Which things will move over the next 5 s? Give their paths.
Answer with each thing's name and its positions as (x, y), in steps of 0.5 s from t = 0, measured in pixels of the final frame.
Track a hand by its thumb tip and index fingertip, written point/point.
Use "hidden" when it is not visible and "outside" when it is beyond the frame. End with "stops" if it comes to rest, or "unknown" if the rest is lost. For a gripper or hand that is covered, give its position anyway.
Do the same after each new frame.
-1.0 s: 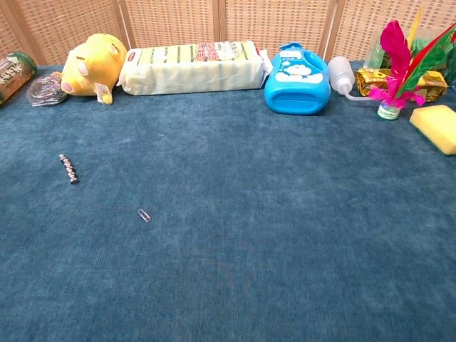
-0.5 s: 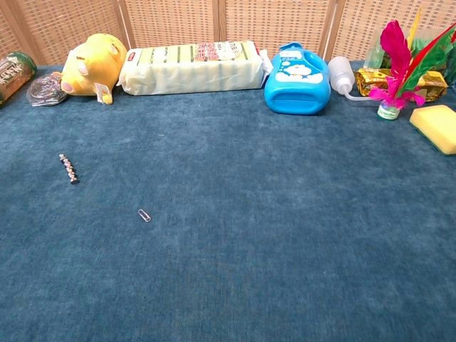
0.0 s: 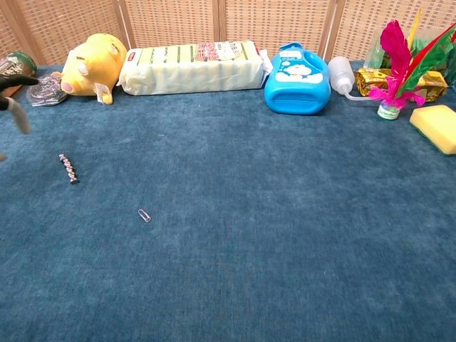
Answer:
beaded metal rod: (68, 169) (68, 169) (68, 169) (68, 169) (68, 169) (68, 169) (69, 169) (67, 169) (65, 167) (75, 147) (85, 114)
left robot hand: (5, 157)/(26, 132) (36, 153)/(58, 136) (40, 158)/(60, 144) (52, 162)/(70, 149) (58, 164)/(75, 152) (58, 165)/(74, 155) (61, 162)/(75, 155) (59, 164)/(69, 158) (57, 157)/(64, 152) (66, 133)/(73, 128) (74, 95)/(83, 90)

